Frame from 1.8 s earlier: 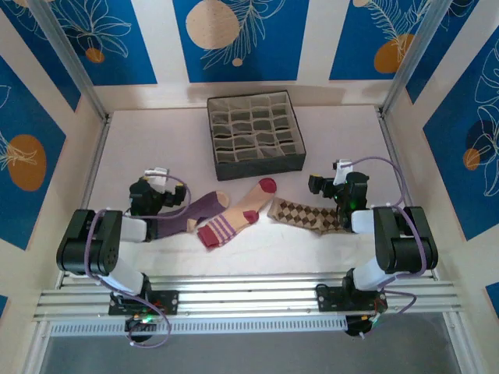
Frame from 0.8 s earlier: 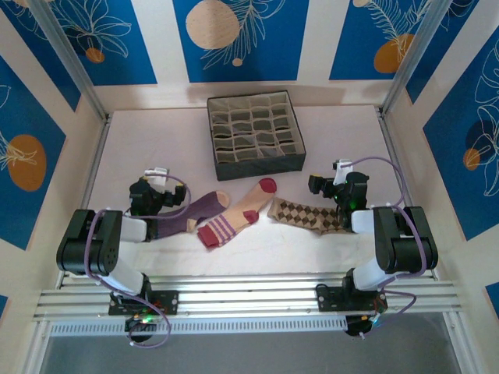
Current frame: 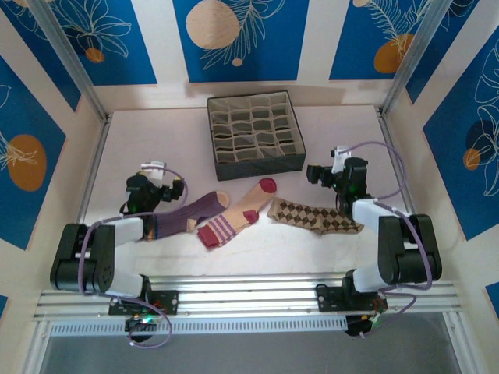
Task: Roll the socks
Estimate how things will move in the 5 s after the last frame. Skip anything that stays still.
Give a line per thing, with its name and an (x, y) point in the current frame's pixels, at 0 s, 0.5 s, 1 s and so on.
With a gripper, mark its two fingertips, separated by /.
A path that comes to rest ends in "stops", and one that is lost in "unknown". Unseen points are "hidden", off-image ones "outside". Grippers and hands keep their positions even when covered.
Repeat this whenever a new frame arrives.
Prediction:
beige sock with red toe and purple stripes: (236, 214) (236, 214) (236, 214) (243, 213) (251, 213) (256, 213) (257, 212) stops
robot's left gripper: (153, 173)/(179, 177) (151, 181)/(172, 178) (150, 197)/(170, 192) (152, 198)/(171, 194) (189, 196)/(200, 199) (230, 225)/(237, 248) (243, 232)/(248, 254) (253, 244)/(253, 245) (256, 241)/(256, 241) (257, 242)/(257, 242) (249, 234)/(249, 240)
robot's right gripper: (312, 166)/(337, 165) (240, 198)/(259, 184) (201, 254)/(209, 235) (211, 242)/(211, 242) (238, 245)/(238, 245) (253, 240)/(253, 240) (254, 242)/(254, 242) (257, 243)/(257, 243) (259, 246)/(265, 243) (265, 243)/(266, 243) (266, 240)/(267, 240)

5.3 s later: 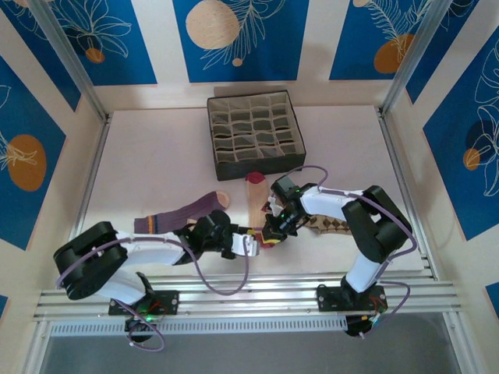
robot's left gripper: (255, 236)/(254, 246) (258, 235)/(255, 246) (258, 243)/(258, 243) (254, 249)/(254, 249) (254, 247)/(254, 247) (252, 242)/(252, 242) (250, 240)/(250, 240) (242, 232)/(244, 239) (244, 229)/(245, 245) (248, 232)/(248, 246) (246, 235)/(246, 249)
robot's right gripper: (265, 242)/(266, 242) (266, 243)/(266, 243) (262, 242)/(273, 244) (269, 235)/(275, 236) (264, 240)/(269, 240) (259, 245)/(267, 243) (261, 246)/(261, 246) stops

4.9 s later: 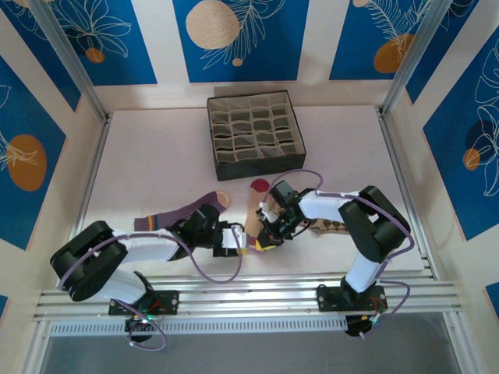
robot's left gripper: (245, 234)/(245, 249) (250, 244)/(249, 249) (258, 249)/(258, 249) (257, 246)/(257, 246) (256, 245)/(256, 246) (246, 238)/(247, 245) (248, 242)/(247, 253) (251, 241)/(250, 253) (254, 239)/(252, 252) (256, 244)/(256, 244) (257, 248)/(257, 248)
robot's right gripper: (259, 248)/(259, 248) (261, 250)/(261, 250) (264, 235)/(271, 235) (262, 245)/(270, 245) (265, 244)/(266, 244) (263, 243)/(264, 243) (263, 243)/(264, 244) (263, 244)/(264, 244) (262, 245)/(263, 245) (260, 244)/(269, 245) (271, 237)/(281, 238)

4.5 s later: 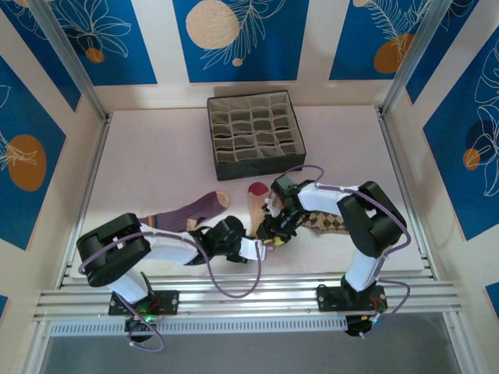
robot's left gripper: (256, 244)/(256, 244) (257, 248)/(257, 248) (258, 246)/(258, 246) (256, 243)/(256, 243) (247, 239)/(248, 243) (247, 236)/(247, 248) (251, 237)/(250, 250) (254, 243)/(253, 249) (256, 243)/(256, 244) stops
robot's right gripper: (260, 244)/(268, 245) (271, 237)/(281, 238) (262, 242)/(271, 242) (265, 243)/(266, 243) (262, 241)/(263, 241) (261, 242)/(261, 242) (261, 243)/(261, 243) (261, 244)/(261, 244) (263, 242)/(275, 243) (265, 238)/(276, 238) (262, 240)/(271, 239)

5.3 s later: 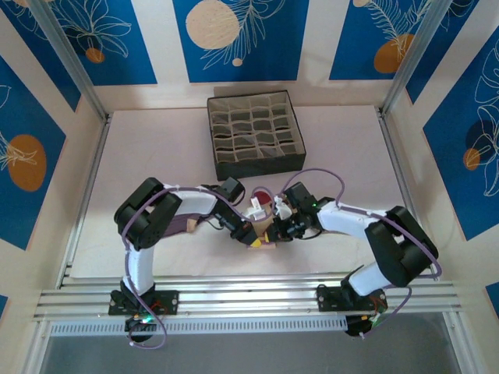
robot's left gripper: (258, 243)/(258, 244) (248, 237)/(249, 243) (248, 238)/(248, 249) (252, 239)/(251, 249) (257, 243)/(257, 243) (256, 242)/(256, 242) (257, 242)/(257, 243) (249, 241)/(249, 249) (253, 238)/(252, 249) (256, 245)/(256, 245) (260, 238)/(260, 238)

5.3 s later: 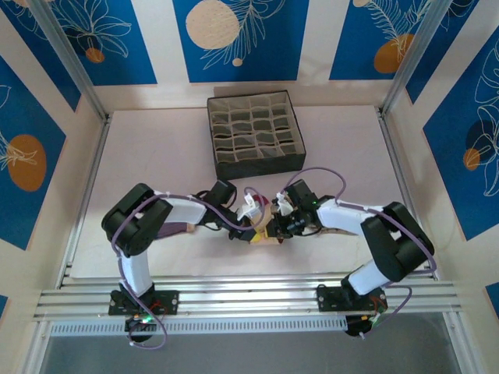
robot's left gripper: (259, 237)/(259, 237) (250, 233)/(251, 239) (253, 232)/(253, 244) (255, 237)/(255, 238) (257, 235)/(257, 236) (254, 232)/(254, 233) (251, 230)/(251, 231) (243, 227)/(245, 233) (249, 233)/(249, 245) (255, 237)/(255, 237) (260, 236)/(260, 236)
robot's right gripper: (267, 235)/(269, 235) (261, 233)/(263, 233) (261, 233)/(262, 233) (259, 232)/(267, 234) (266, 223)/(277, 225) (257, 221)/(265, 221) (260, 224)/(261, 224) (259, 228)/(260, 228) (261, 231)/(261, 231) (262, 231)/(265, 231) (271, 219)/(280, 222)

